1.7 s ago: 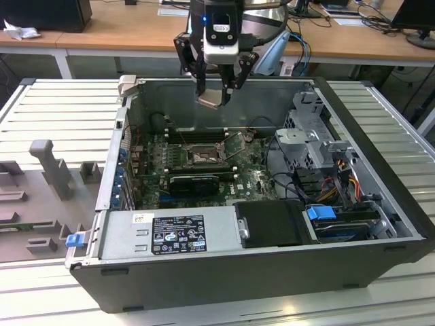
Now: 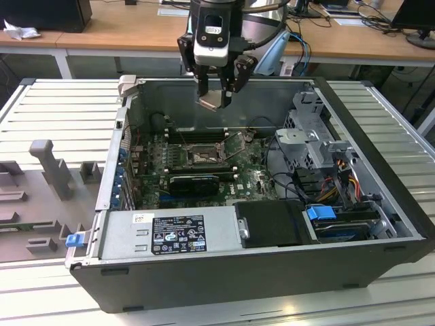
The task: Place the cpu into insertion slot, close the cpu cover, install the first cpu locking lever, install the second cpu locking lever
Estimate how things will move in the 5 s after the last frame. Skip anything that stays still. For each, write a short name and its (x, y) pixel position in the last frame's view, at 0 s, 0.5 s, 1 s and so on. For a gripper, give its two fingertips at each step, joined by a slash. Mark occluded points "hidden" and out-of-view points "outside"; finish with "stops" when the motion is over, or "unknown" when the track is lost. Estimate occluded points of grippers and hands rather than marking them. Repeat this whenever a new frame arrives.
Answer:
silver square CPU: (213, 100) (213, 100) (214, 100) (214, 101) (215, 102) (215, 104) (215, 105) (215, 107) (215, 108) stops
gripper: (224, 106)/(205, 97) (224, 107)/(206, 97) (224, 108)/(207, 98) (224, 110)/(209, 98) (224, 111)/(210, 99) (223, 112)/(211, 99) (223, 113)/(213, 100) (221, 115)/(213, 102) (220, 117)/(214, 103) stops

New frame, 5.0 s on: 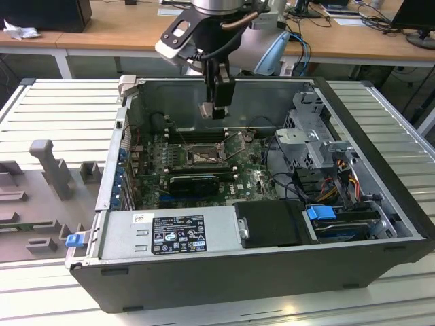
silver square CPU: (214, 110) (214, 113) (213, 115) (213, 117) (213, 117) (213, 120) (213, 124) (213, 127) (212, 129) (212, 132) (211, 134)
gripper: (218, 119)/(213, 105) (217, 124)/(213, 109) (217, 125)/(213, 111) (216, 126)/(213, 112) (216, 127)/(213, 113) (216, 130)/(212, 115) (216, 133)/(212, 119) (216, 135)/(212, 121) (215, 139)/(212, 125) (214, 142)/(211, 127) (214, 145)/(211, 131)

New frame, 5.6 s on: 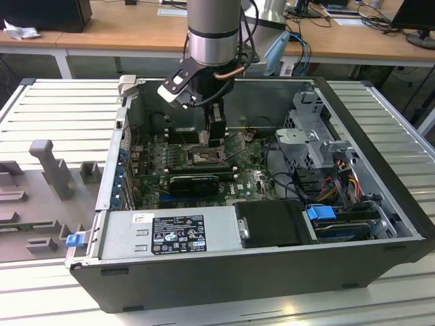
silver square CPU: (211, 137) (211, 139) (210, 140) (210, 142) (210, 144) (209, 146) (208, 148) (206, 150) (205, 151) stops
gripper: (214, 147)/(211, 133) (214, 149)/(211, 134) (213, 150)/(210, 135) (213, 152)/(210, 137) (212, 154)/(209, 140) (211, 156)/(208, 142) (208, 158)/(206, 144) (207, 159)/(205, 145) (207, 161)/(205, 147) stops

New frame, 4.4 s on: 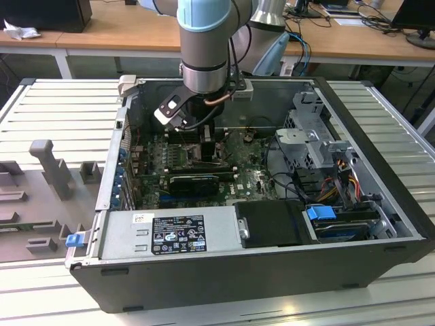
gripper: (207, 162)/(205, 148) (206, 162)/(205, 148) (206, 163)/(204, 149) (206, 163)/(204, 149) (206, 163)/(204, 149) (206, 164)/(204, 148) (206, 162)/(204, 146) (206, 161)/(204, 146) (205, 156)/(205, 152) (205, 153)/(205, 153) (205, 150)/(205, 150)

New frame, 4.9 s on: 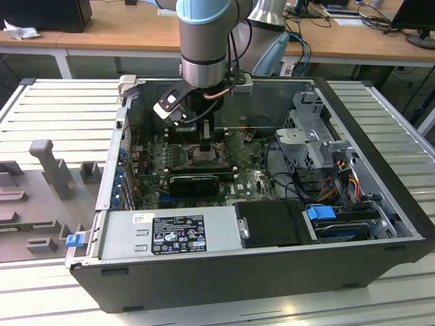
gripper: (205, 151)/(205, 151) (206, 148)/(206, 147) (206, 145)/(206, 145) (208, 144)/(208, 144) (211, 143)/(211, 143) (212, 139)/(212, 139) (214, 140)/(214, 139) (221, 140)/(221, 140) (227, 139)/(227, 139) (239, 139)/(239, 139) (246, 138)/(246, 138)

